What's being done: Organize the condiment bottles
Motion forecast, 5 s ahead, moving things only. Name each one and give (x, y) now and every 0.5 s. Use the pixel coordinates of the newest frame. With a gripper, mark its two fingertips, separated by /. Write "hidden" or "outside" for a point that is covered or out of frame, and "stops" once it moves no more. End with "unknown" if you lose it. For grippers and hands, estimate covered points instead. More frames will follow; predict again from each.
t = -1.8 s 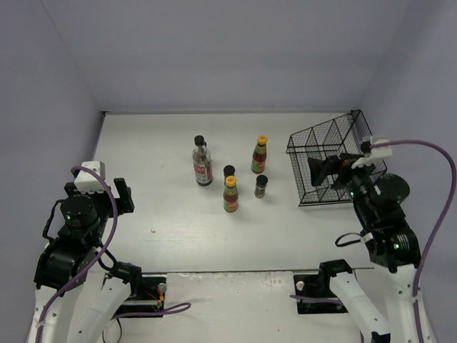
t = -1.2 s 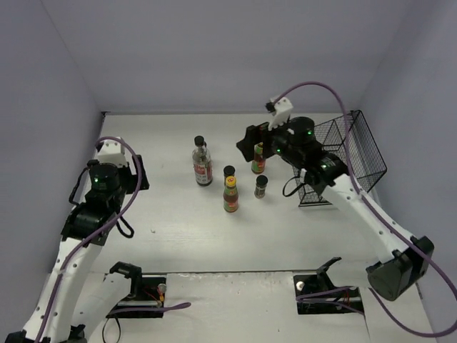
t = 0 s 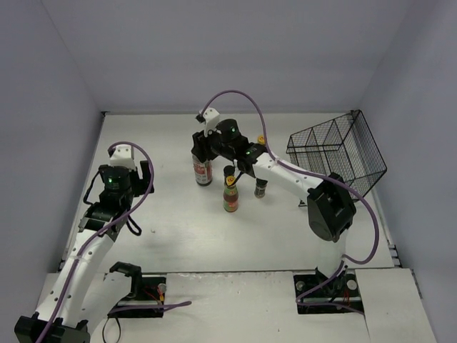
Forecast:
tall clear bottle with black cap: (202, 162) (198, 158) (218, 124) (288, 97) (356, 104) (364, 120) (358, 134) (348, 144) stops
right gripper: (200, 161)/(210, 158) (197, 155)/(206, 153) (217, 122)/(229, 120) (282, 88)/(297, 86) (349, 93)/(365, 93) (359, 109)/(373, 110) (355, 123)/(369, 125) (346, 135)/(360, 136) (340, 129)/(359, 133) (306, 135)/(324, 138) (269, 144)/(287, 144)

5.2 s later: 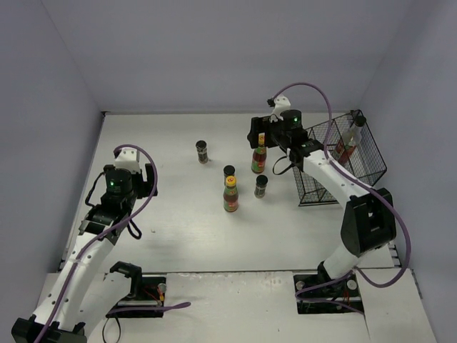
red sauce bottle with yellow cap: (259, 155) (264, 148) (272, 138) (297, 120) (333, 127) (323, 143) stops
right gripper: (253, 147)/(270, 146) (260, 144)/(274, 144) (270, 137)/(280, 137) (296, 121)/(306, 121) (327, 124)/(340, 125) (318, 138)/(331, 139) (315, 138)/(329, 140) (302, 135)/(321, 137) (267, 151)/(285, 149) (226, 185)/(242, 179) (227, 189)/(237, 183)

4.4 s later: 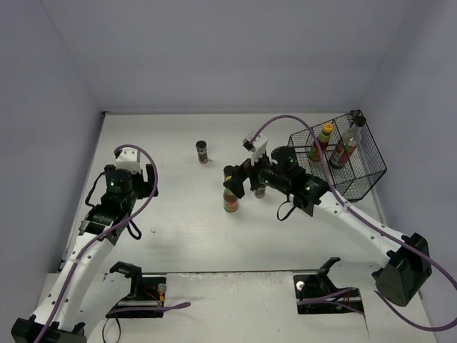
red sauce bottle with yellow cap: (231, 195) (230, 196) (229, 195) (230, 195) (229, 195) (247, 180) (309, 153) (335, 146) (336, 147) (334, 153) (329, 166)
right gripper: (226, 184)/(243, 178) (227, 188)/(238, 182) (228, 189)/(236, 184) (224, 191)/(238, 184) (225, 189)/(234, 185) (243, 177)/(253, 174) (301, 149)/(313, 149) (325, 141)/(339, 142) (328, 144)/(342, 145) (326, 150)/(340, 152) (321, 163)/(335, 164)

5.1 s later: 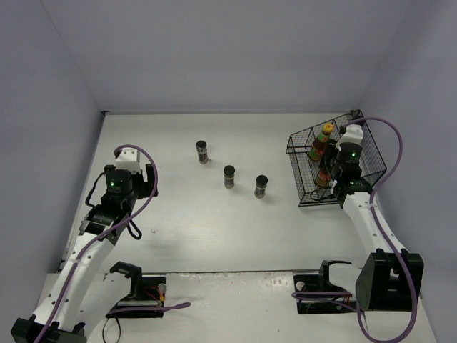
small spice jar with black lid: (261, 186) (261, 186) (261, 186) (261, 186) (261, 186) (264, 171) (280, 157) (296, 153) (304, 151) hidden (304, 152)
right gripper: (321, 165)/(334, 166) (317, 151)/(334, 154) (295, 154)/(313, 157) (255, 181)/(271, 179) (256, 188)/(266, 186) (260, 174)/(270, 173) (274, 159)/(286, 159) (289, 153)/(301, 154) (288, 149)/(304, 151) (259, 147)/(276, 145) (225, 177)/(240, 171)

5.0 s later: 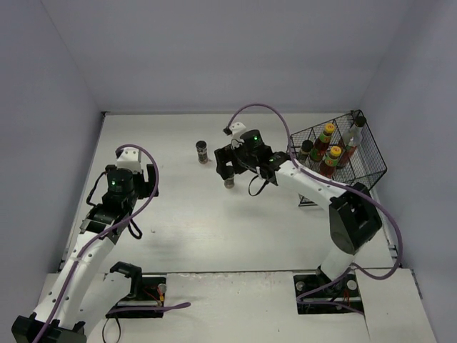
small spice jar with black lid: (229, 177) (229, 177) (240, 166) (286, 156) (309, 158) (308, 160) (305, 160) (308, 162) (308, 162) hidden (308, 162)
right gripper: (224, 178)/(239, 172) (227, 181)/(237, 177) (237, 175)/(247, 172) (279, 163)/(291, 163) (301, 164)/(314, 165) (300, 165)/(313, 166) (295, 162)/(309, 163) (291, 155)/(307, 158) (257, 148)/(274, 147) (218, 160)/(233, 155) (202, 158)/(215, 153)

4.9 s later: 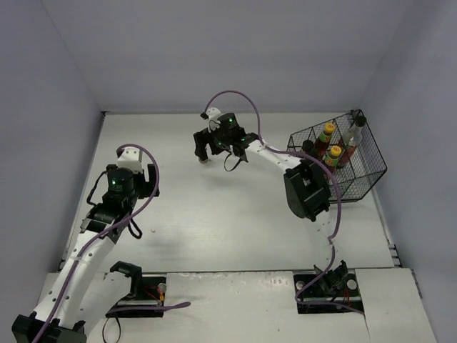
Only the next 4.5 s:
small spice jar with black lid: (202, 152) (202, 152) (223, 149) (272, 149) (310, 165) (309, 179) stops
left gripper: (110, 166)/(151, 164) (111, 166)/(151, 164) (111, 166)/(151, 164) (111, 166)/(151, 164) (111, 166)/(152, 164) (111, 166)/(152, 164) (111, 166)/(152, 164) (111, 166)/(152, 164) (95, 173)/(140, 171) (72, 182)/(122, 179)
right gripper: (202, 159)/(216, 154) (201, 154)/(210, 152) (221, 154)/(231, 152) (268, 158)/(279, 159) (303, 172)/(316, 173) (302, 181)/(315, 183) (296, 180)/(316, 184) (293, 171)/(313, 174) (306, 174)/(330, 174) (320, 184)/(351, 178)

